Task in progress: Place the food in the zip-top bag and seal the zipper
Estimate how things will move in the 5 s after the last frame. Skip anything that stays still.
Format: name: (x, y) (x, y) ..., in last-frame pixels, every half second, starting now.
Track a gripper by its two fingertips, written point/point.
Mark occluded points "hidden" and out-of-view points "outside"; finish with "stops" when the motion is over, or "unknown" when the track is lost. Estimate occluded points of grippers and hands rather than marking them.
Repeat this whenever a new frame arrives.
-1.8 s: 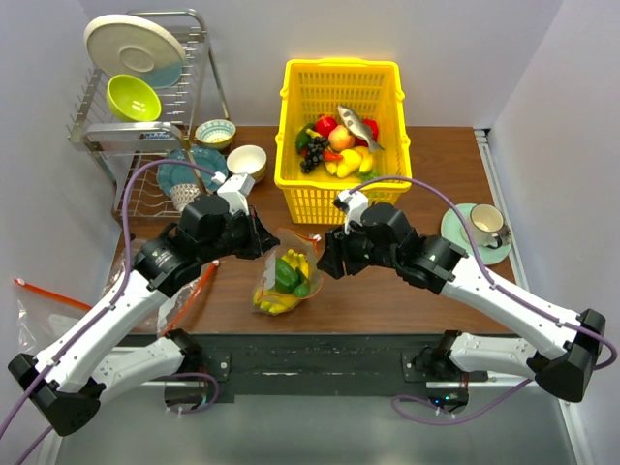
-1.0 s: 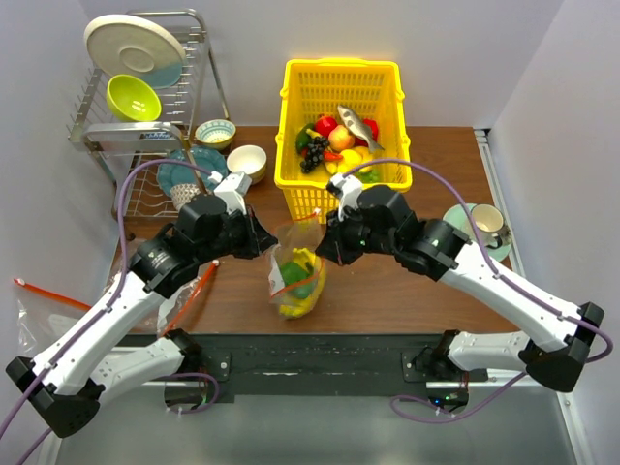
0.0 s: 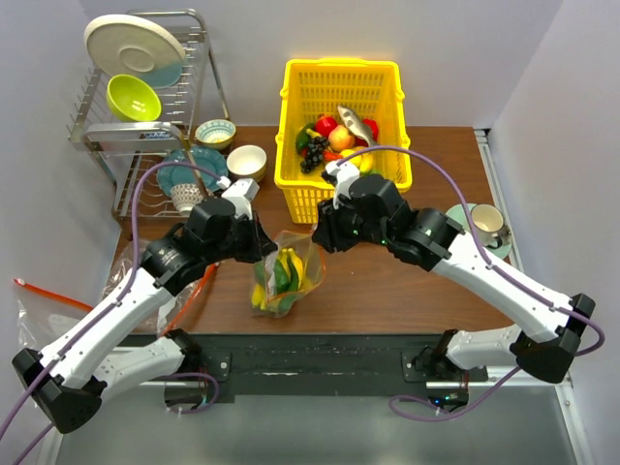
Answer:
large yellow banana: (362, 160) (362, 160) (362, 160) (362, 160) hidden (353, 129) (335, 166) (328, 222) (323, 250) (312, 244) (302, 256)
green bell pepper: (280, 276) (277, 274) (275, 272) (275, 272) (277, 272) (277, 272) (276, 272) (275, 271) (271, 270) (272, 272) (267, 275)
robot's left gripper: (276, 246)/(276, 246) (268, 241)/(268, 241) (265, 241)/(265, 241) (266, 241)/(266, 241) (269, 242)/(269, 242) (269, 242)/(269, 242) (268, 242)/(268, 242) (271, 242)/(271, 242) (278, 237)/(278, 237) (284, 237)/(284, 237) (291, 239)/(291, 239)
robot's right gripper: (314, 237)/(322, 232) (337, 163)/(350, 161) (341, 157)/(359, 155) (349, 172)/(371, 168) (366, 171)/(372, 170) (361, 146)/(369, 145) (356, 194)/(364, 192) (351, 250)/(358, 246) (355, 271)/(362, 266) (337, 258)/(344, 253) (311, 259)/(318, 254)

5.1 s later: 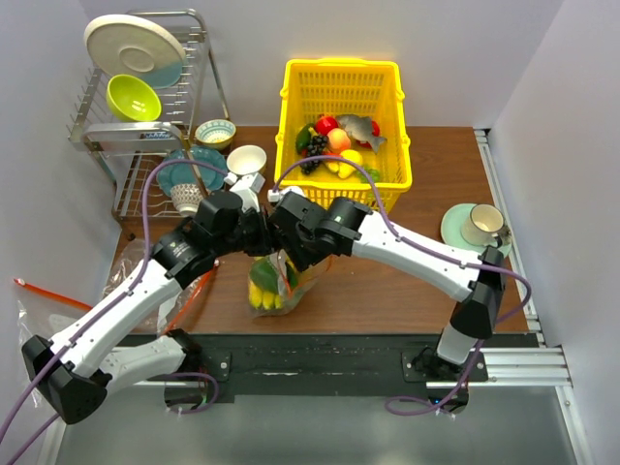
large yellow banana: (300, 262) (302, 268) (300, 270) (297, 276) stops
green grape bunch: (368, 177) (368, 177) (368, 177) (368, 177) (368, 177) hidden (356, 168) (341, 121) (313, 180) (291, 240) (292, 256)
green bell pepper: (264, 276) (281, 272) stops
robot's left gripper: (289, 241)/(289, 241) (284, 240)/(284, 240) (282, 243)/(282, 243) (275, 244)/(275, 244) (274, 243)/(274, 243) (274, 243)/(274, 243) (272, 243)/(272, 243) (271, 244)/(271, 244) (272, 242)/(272, 242) (273, 239)/(273, 239) (275, 237)/(275, 237)
robot's right gripper: (301, 262)/(320, 249) (313, 232)/(336, 221) (337, 167)/(360, 163) (350, 169)/(370, 163) (354, 186)/(377, 176) (360, 187)/(380, 179) (359, 169)/(362, 168) (347, 117)/(348, 117) (315, 181)/(315, 181) (295, 242)/(296, 241) (299, 256)/(300, 254)

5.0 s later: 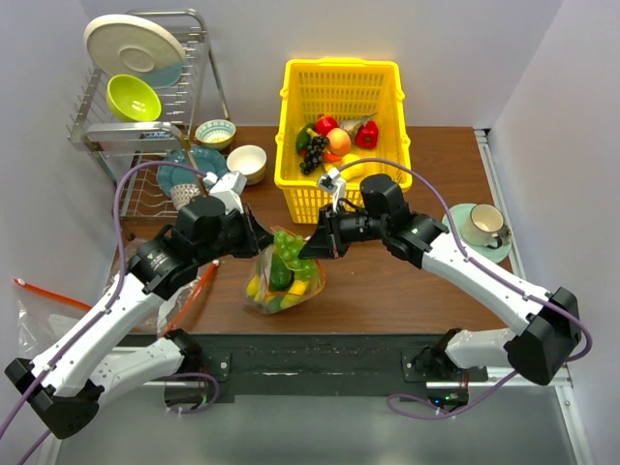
clear zip-top bag with orange zipper: (285, 271) (281, 269) (282, 271) (289, 267) (298, 263) (303, 260) (295, 255) (286, 251) (280, 272) (280, 277) (281, 277)
large yellow banana: (296, 277) (291, 271) (297, 276) (300, 266) (312, 258) (319, 255) (308, 254) (298, 253) (289, 279) stops
green grape bunch: (293, 255) (287, 273) (288, 277) (290, 276) (299, 270) (301, 265) (293, 261) (285, 257) (285, 277) stops
green bell pepper: (278, 273) (269, 270) (273, 270) (277, 269) hidden hidden hidden hidden (260, 288) stops
bunch of small bananas: (270, 276) (264, 271) (268, 274) (277, 275) (297, 267) (306, 264) (294, 264) (282, 264) (267, 285) stops
robot's left gripper: (274, 237)/(274, 237) (275, 238)/(275, 238) (274, 239)/(274, 239) (274, 240)/(274, 240) (279, 246)/(279, 246) (283, 237)/(283, 237) (275, 253)/(275, 253) (270, 242)/(270, 242) (270, 244)/(270, 244) (271, 245)/(271, 245) (275, 246)/(275, 246)
robot's right gripper: (300, 255)/(300, 254) (300, 259)/(312, 250) (314, 286)/(330, 276) (314, 264)/(314, 264) (313, 237)/(313, 237) (314, 244)/(314, 244) (306, 226)/(306, 226) (299, 232)/(302, 231) (319, 184)/(328, 182) (337, 148)/(364, 148) (339, 166)/(370, 166)

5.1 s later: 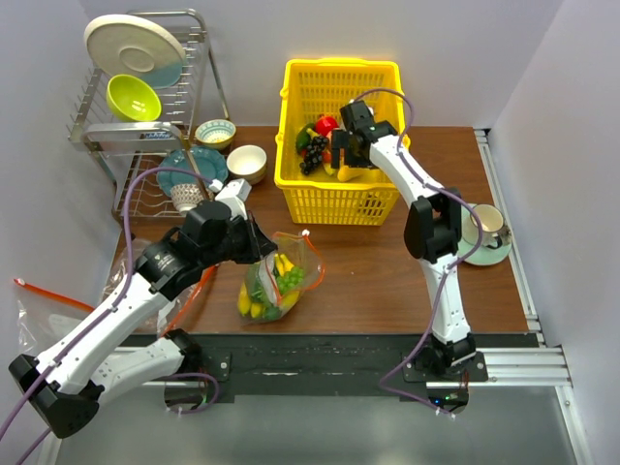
yellow pear: (351, 169) hidden hidden (352, 162) (350, 163) (352, 165) hidden (314, 206) (295, 253) (285, 258) (284, 256)
robot's right gripper: (340, 167)/(370, 167) (344, 172)/(367, 172) (341, 166)/(369, 166) (343, 156)/(372, 156) (345, 163)/(370, 164) (348, 157)/(374, 158) (335, 134)/(363, 132) (310, 231)/(332, 214) (288, 281)/(305, 266) (277, 270)/(301, 256) (309, 262)/(333, 251)

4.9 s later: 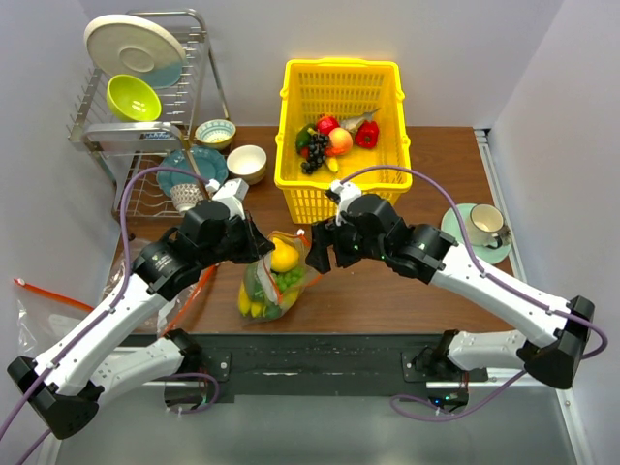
clear zip-top bag with orange zipper: (279, 277) (279, 277) (289, 273) (308, 269) (315, 269) (312, 268) (309, 267) (304, 264) (305, 264) (307, 270) (304, 270)
large yellow banana: (289, 285) (289, 285) (302, 282) (319, 285) (324, 287) (322, 286) (319, 284) (315, 281) (314, 283) (313, 290) (310, 292)
green grape bunch: (287, 279) (288, 279) (294, 275) (306, 275) (316, 274) (318, 272) (315, 271) (312, 268) (310, 270) (307, 277) (303, 278)
yellow pear: (284, 256) (284, 256) (289, 252) (310, 249) (324, 248) (322, 244) (319, 243) (313, 242) (316, 246) (327, 259) (322, 258)
green bell pepper: (258, 286) (258, 286) (270, 284) (295, 281) (302, 275) (300, 279) (299, 278) (295, 276) stops
bunch of small bananas: (263, 290) (263, 290) (276, 292) (303, 297) (315, 299) (313, 297) (311, 295) (307, 293) (306, 293) (305, 295) (301, 297)
robot's left gripper: (273, 245)/(273, 245) (273, 245)/(273, 245) (275, 247)/(275, 247) (293, 243)/(293, 243) (309, 241)/(316, 244) (308, 243)/(324, 256) (303, 245)/(317, 263) (300, 247)/(310, 260) (302, 253)/(302, 253) (298, 254)/(298, 254) (293, 257)/(293, 257)
robot's right gripper: (307, 260)/(331, 249) (319, 273)/(330, 268) (316, 260)/(316, 260) (314, 258)/(314, 258) (321, 256)/(321, 256) (317, 252)/(317, 252) (310, 249)/(310, 249) (303, 244)/(303, 244) (302, 243)/(304, 244) (323, 231)/(337, 231) (343, 248)/(354, 243)

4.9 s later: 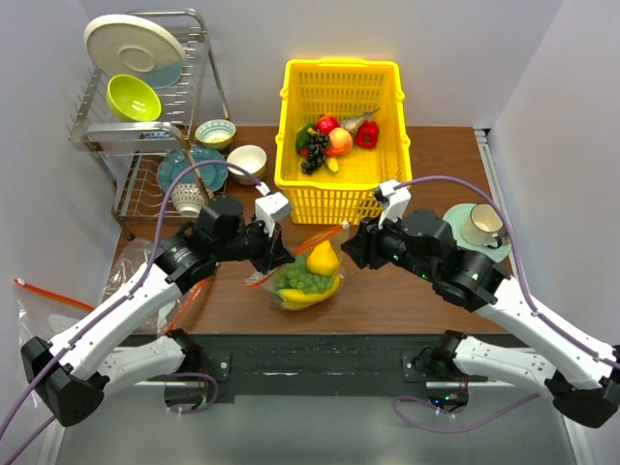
clear zip-top bag with orange zipper: (304, 270) (299, 270) (293, 270) (291, 270) (293, 272) (312, 271) stops
large yellow banana: (310, 292) (307, 293) (301, 294) (300, 294) (300, 295) (324, 294) stops
green grape bunch: (303, 278) (299, 280) (294, 280) (292, 280) (294, 281) (314, 280) (319, 284) (319, 284) (319, 284) (319, 283) (314, 286)
yellow pear: (323, 258) (319, 259) (312, 258) (311, 259) (313, 261) (332, 263) (337, 268) (337, 268) (337, 268) (339, 268) (335, 271)
robot's left gripper: (294, 257)/(294, 257) (288, 258)/(288, 258) (283, 257)/(283, 257) (281, 257)/(281, 257) (281, 257)/(281, 257) (272, 251)/(286, 264) (306, 222)/(316, 242) (327, 217)/(333, 237) (345, 237)/(347, 247) (347, 241)/(347, 241) (345, 247)/(345, 247)
robot's right gripper: (342, 245)/(353, 239) (331, 258)/(350, 242) (332, 245)/(349, 229) (323, 242)/(331, 225) (325, 238)/(325, 238) (340, 242)/(340, 242) (344, 249)/(344, 249) (345, 249)/(345, 249) (346, 248)/(346, 248) (344, 251)/(348, 246) (341, 255)/(344, 246)

